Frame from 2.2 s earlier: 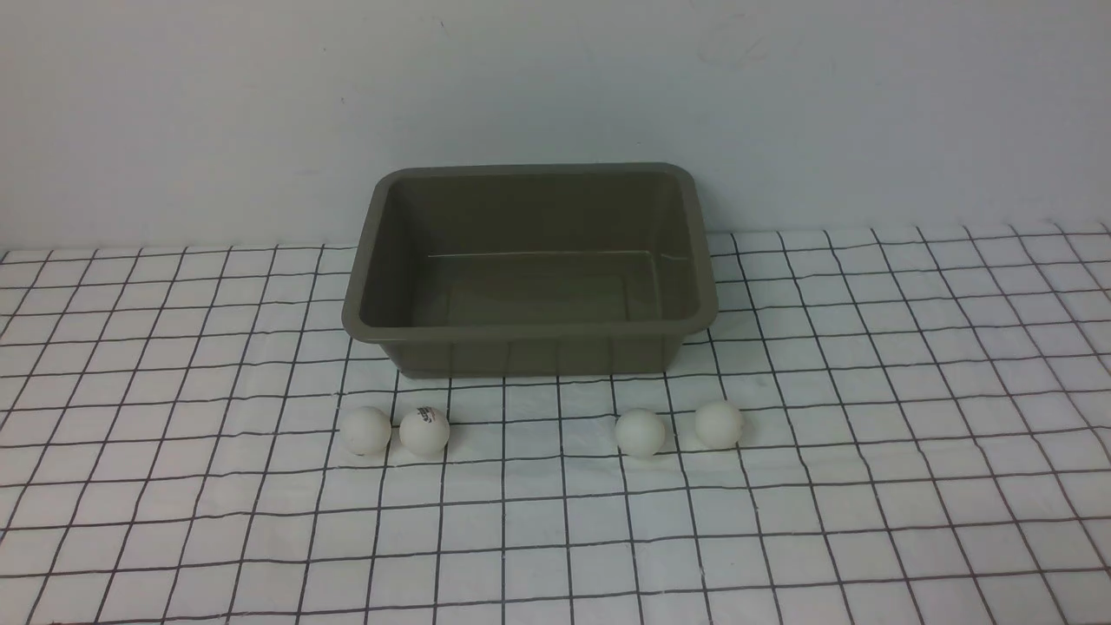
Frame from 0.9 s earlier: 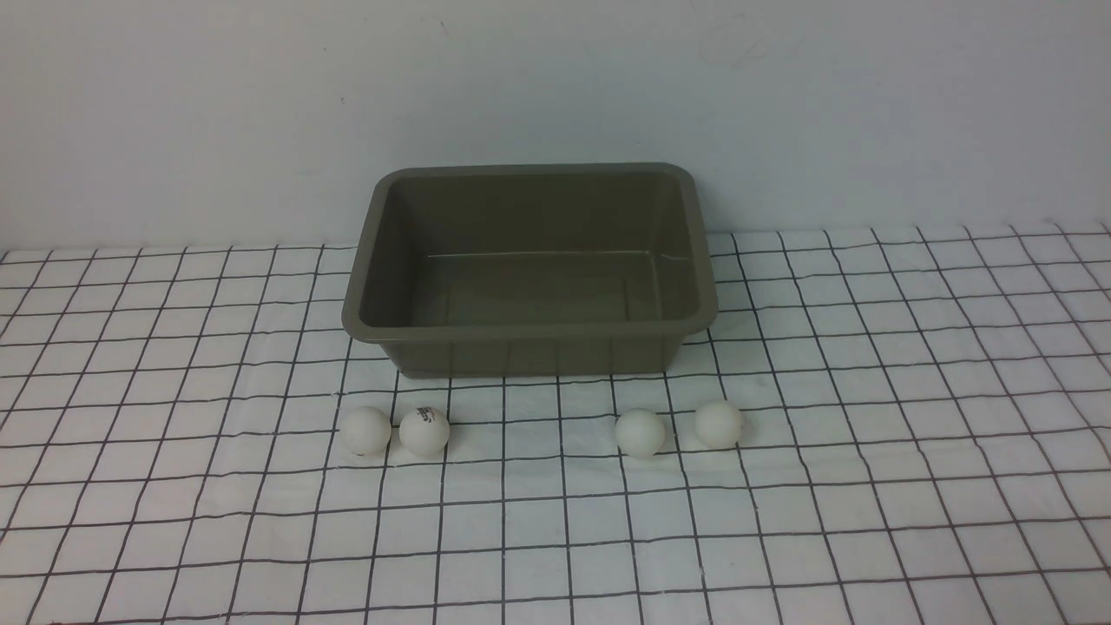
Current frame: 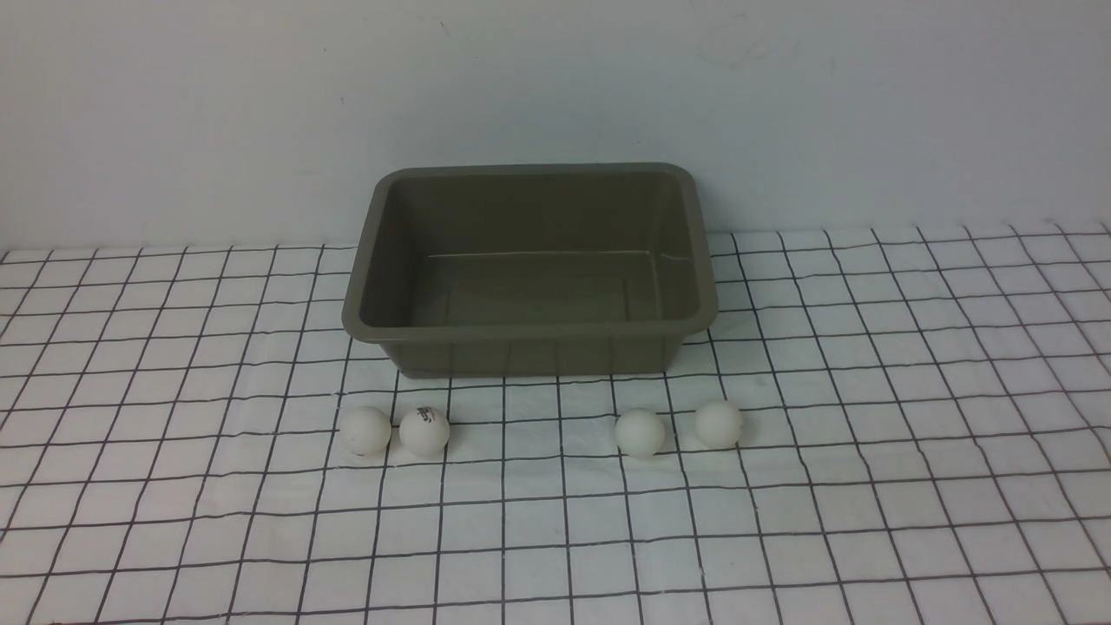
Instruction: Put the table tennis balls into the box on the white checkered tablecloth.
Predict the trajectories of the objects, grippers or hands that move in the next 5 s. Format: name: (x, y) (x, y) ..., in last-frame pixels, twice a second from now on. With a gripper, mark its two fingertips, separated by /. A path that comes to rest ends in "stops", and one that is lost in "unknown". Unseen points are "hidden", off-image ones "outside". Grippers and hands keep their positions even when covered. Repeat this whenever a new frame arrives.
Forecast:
white table tennis ball: (719, 424) (719, 424) (719, 424) (719, 424) (719, 424) (719, 424) (719, 424) hidden (769, 328) (663, 246) (651, 330)
robot's right gripper: outside outside (1001, 531)/(1052, 492) (878, 419)/(914, 382) (748, 389)/(777, 361) (715, 418)/(743, 394) (705, 421)/(732, 392) (705, 435)/(730, 407) (748, 353)/(773, 328) (662, 253)/(687, 231) (642, 269)/(681, 233)

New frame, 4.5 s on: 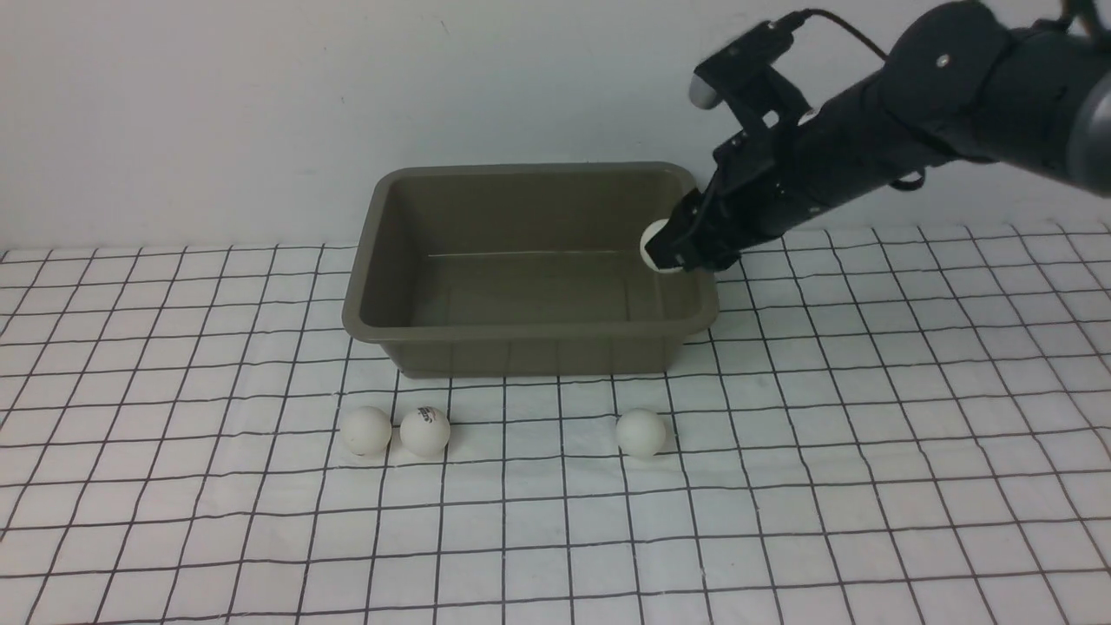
white table tennis ball: (663, 246) (651, 330) (644, 328) (648, 316) (639, 295) (638, 276) (643, 274) (643, 279) (639, 284) stops
white table tennis ball: (641, 434) (641, 434) (641, 434) (641, 434) hidden hidden hidden hidden hidden (583, 323) (553, 312)
robot's right gripper: (662, 253)/(687, 231) (642, 269)/(681, 233) (701, 300)/(733, 264) (707, 356)/(742, 314) (603, 440)/(652, 409) (607, 437)/(657, 410) (620, 441)/(653, 421) (667, 365)/(701, 336) (600, 278)/(631, 254) (576, 261)/(619, 224) (705, 21)/outside

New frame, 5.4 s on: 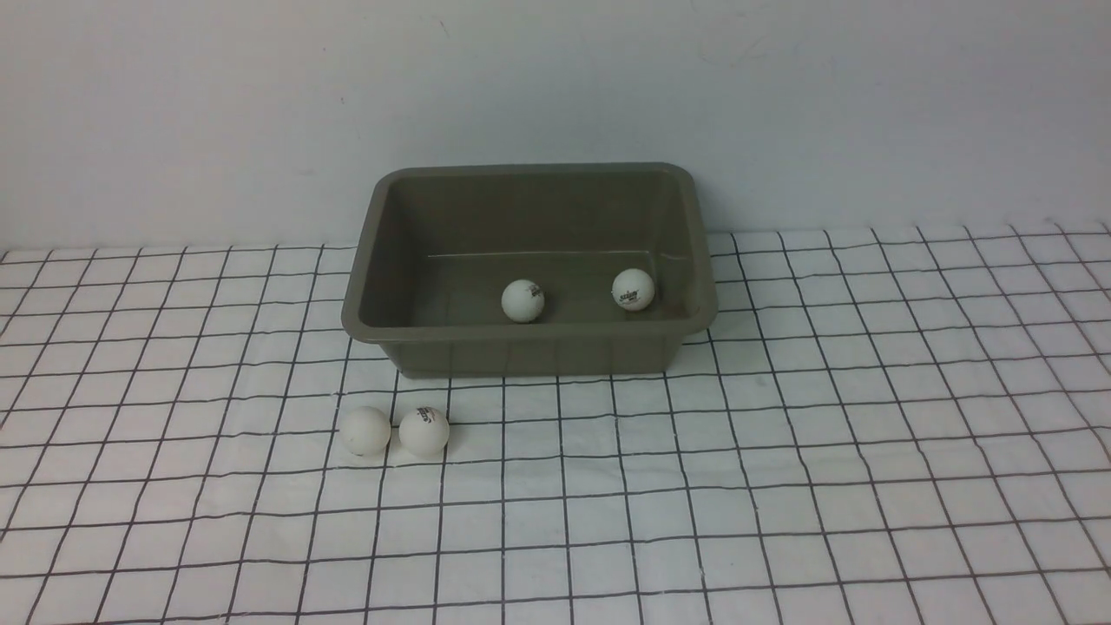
white table tennis ball: (523, 300) (503, 293) (502, 303) (501, 312) (506, 317) (515, 319) (525, 321) (538, 319) stops
robot's left gripper: outside outside outside outside outside outside outside outside outside/(40, 576) outside (15, 472)/(98, 467)

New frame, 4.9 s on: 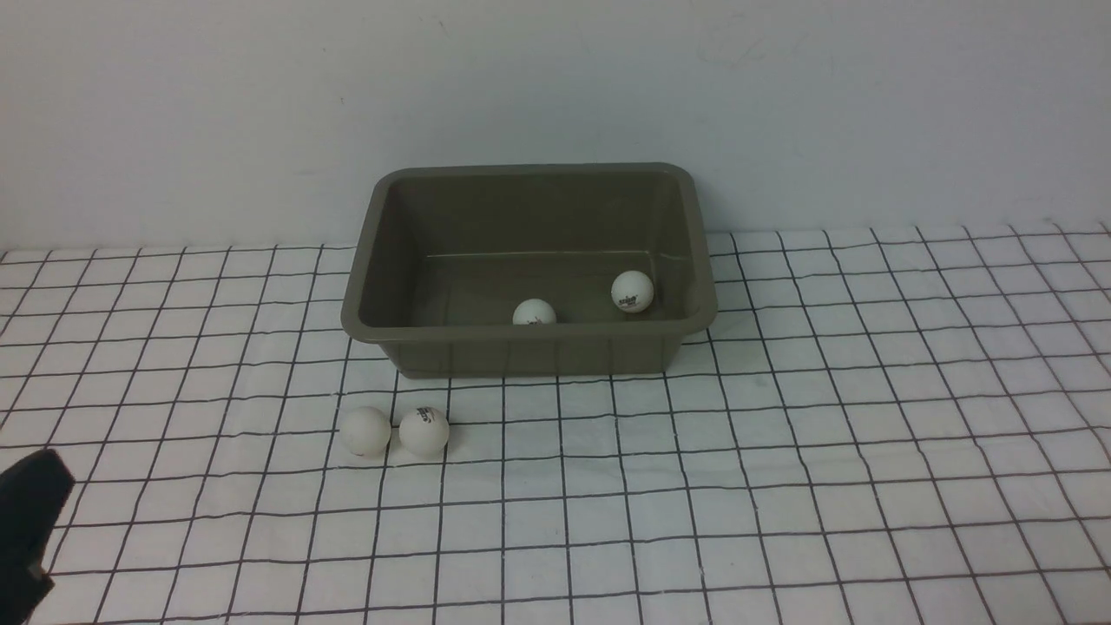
white table tennis ball: (365, 431) (365, 431) (365, 431) (365, 431) (365, 431) (365, 431) (348, 426) (346, 359) (424, 270) (463, 331) (469, 336)
robot's left gripper: outside/(43, 473) (140, 453)/(227, 486) (251, 453)/(321, 493) (273, 388)/(327, 436) (324, 405)/(360, 454) (339, 391)/(376, 438) (352, 403)/(372, 429) (293, 352)/(317, 379) (410, 205)/(435, 226) (397, 218)/(435, 244) (333, 327)/(371, 340)

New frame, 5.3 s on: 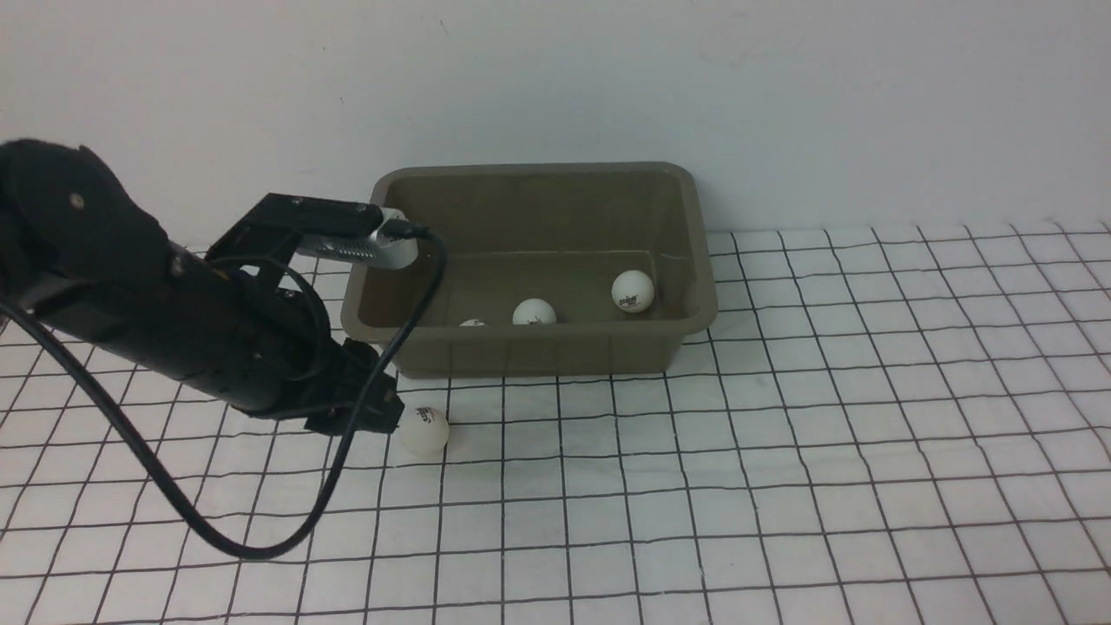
white table tennis ball: (424, 431) (424, 431) hidden hidden hidden hidden (446, 264) (475, 293) (491, 271) (502, 258) (504, 257)
robot's left gripper: (348, 408)/(390, 420) (403, 361)/(446, 373) (383, 400)/(429, 412) (416, 423)/(476, 444) (423, 422)/(460, 433) (449, 416)/(484, 438) (428, 229)/(463, 254) (454, 216)/(500, 247) (540, 182)/(580, 208) (568, 75)/(614, 73) (465, 148)/(506, 186)

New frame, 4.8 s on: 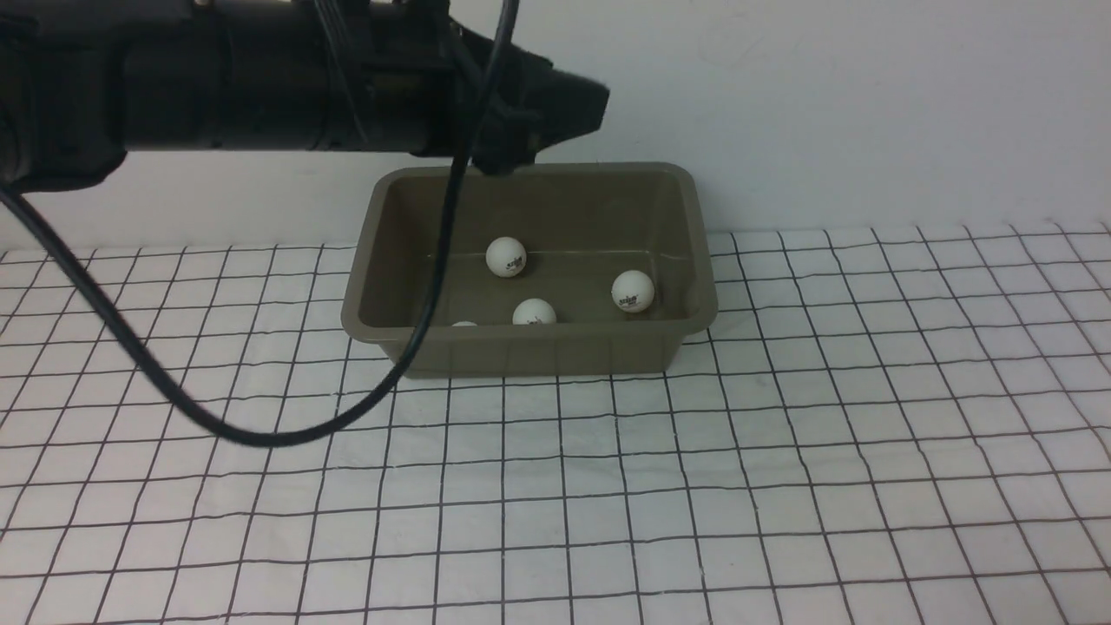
robot's left gripper: (565, 71)/(610, 86) (206, 189)/(272, 217) outside/(45, 552) outside outside outside stops

